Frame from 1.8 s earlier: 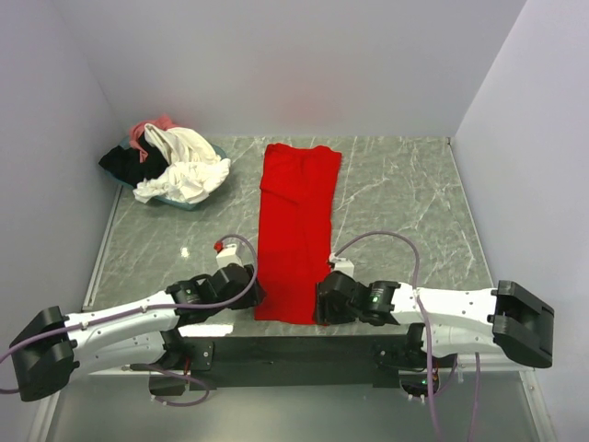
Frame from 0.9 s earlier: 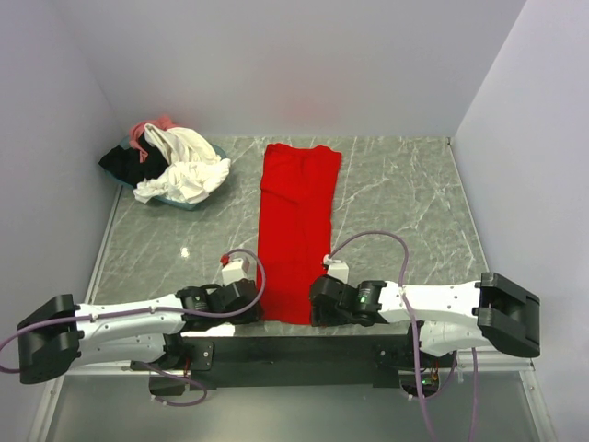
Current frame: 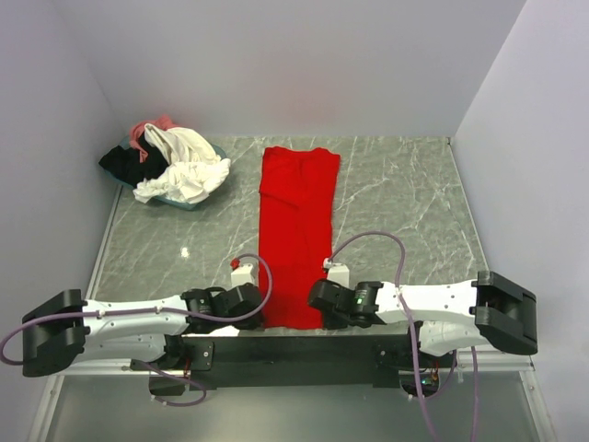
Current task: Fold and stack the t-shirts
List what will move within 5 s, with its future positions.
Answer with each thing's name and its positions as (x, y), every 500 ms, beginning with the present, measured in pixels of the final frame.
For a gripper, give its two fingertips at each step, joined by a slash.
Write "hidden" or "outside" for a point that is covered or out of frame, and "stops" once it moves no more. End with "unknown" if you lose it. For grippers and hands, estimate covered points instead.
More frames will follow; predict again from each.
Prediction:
red t-shirt: (296, 237) (296, 236) (297, 219) (297, 214) (297, 208) (297, 204) (297, 203) (297, 203) (297, 203) (298, 208) (301, 220)
robot's left gripper: (264, 320)/(264, 320) (268, 313)/(268, 313) (266, 268)/(266, 268) (265, 230)/(265, 230) (267, 214)/(267, 214) (267, 218)/(267, 218) (268, 210)/(268, 210) (252, 202)/(264, 200) (296, 235)/(306, 235) (300, 244)/(309, 243) (303, 258)/(313, 257)
robot's right gripper: (325, 322)/(325, 322) (324, 309)/(324, 309) (323, 269)/(323, 269) (317, 236)/(317, 236) (321, 222)/(321, 222) (322, 221)/(322, 221) (323, 214)/(323, 214) (323, 208)/(337, 208) (313, 215)/(326, 215) (307, 218)/(320, 218) (321, 208)/(334, 209)

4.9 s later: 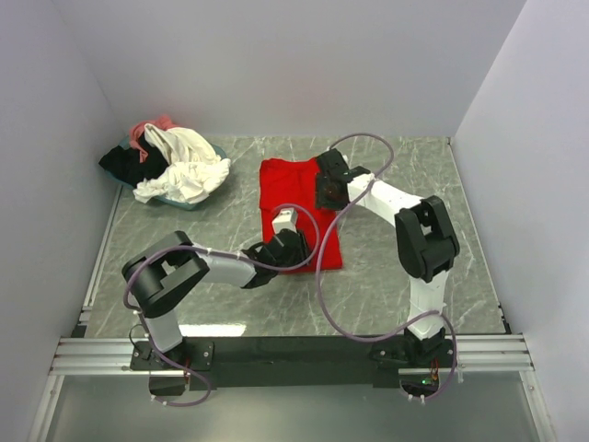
red t-shirt: (301, 215) (301, 247) (300, 255) (300, 256) (300, 256) (301, 258) (302, 262) (303, 265) (308, 281) (309, 277) (309, 265)
robot's left gripper: (303, 255)/(312, 254) (304, 288)/(316, 289) (279, 297)/(301, 297) (248, 310)/(270, 307) (249, 312)/(270, 307) (255, 312)/(270, 308) (259, 314)/(264, 313) (266, 320)/(266, 320) (270, 342)/(270, 342) (277, 325)/(277, 325) (275, 276)/(275, 276)
robot's right gripper: (319, 208)/(332, 209) (334, 232)/(349, 233) (325, 278)/(340, 278) (322, 306)/(337, 306) (326, 314)/(341, 315) (325, 316)/(339, 317) (327, 317)/(334, 318) (335, 326)/(335, 326) (338, 347)/(338, 347) (342, 325)/(342, 325) (345, 282)/(345, 282)

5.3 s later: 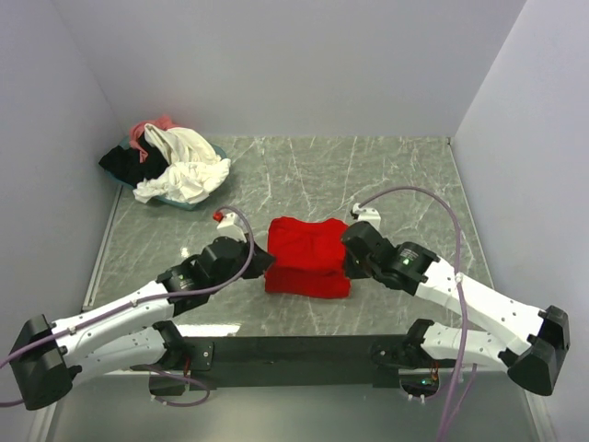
robot's left gripper: (274, 257)/(274, 257) (272, 244)/(272, 244) (278, 234)/(278, 234) (280, 230)/(281, 230) (268, 216)/(279, 214) (304, 255)/(314, 255) (306, 262)/(316, 262) (296, 249)/(308, 249) (290, 254)/(301, 253) stops
robot's right gripper: (345, 265)/(345, 265) (343, 246)/(343, 246) (345, 239)/(345, 239) (345, 238)/(345, 238) (339, 211)/(356, 213) (329, 251)/(343, 252) (331, 272)/(344, 274) (338, 256)/(362, 261) (340, 260)/(361, 269) (325, 249)/(344, 258) (319, 248)/(331, 253)

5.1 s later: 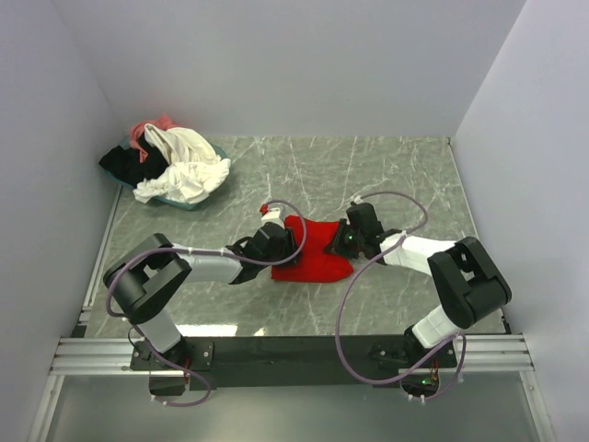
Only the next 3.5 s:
red t-shirt: (315, 250) (335, 229) (373, 213) (410, 197) (428, 190) stops
robot's left gripper: (292, 255)/(301, 255) (277, 245)/(288, 244) (256, 250)/(267, 249) (242, 253)/(254, 252) (236, 257)/(249, 255) (231, 257)/(245, 255) (228, 257)/(244, 254) (215, 237)/(239, 233)
robot's right gripper: (327, 251)/(329, 252) (354, 226)/(354, 226) (392, 207)/(394, 207) (426, 192)/(427, 191) (441, 183)/(444, 183) (438, 175)/(462, 173) (404, 172)/(430, 176) (348, 225)/(372, 224)

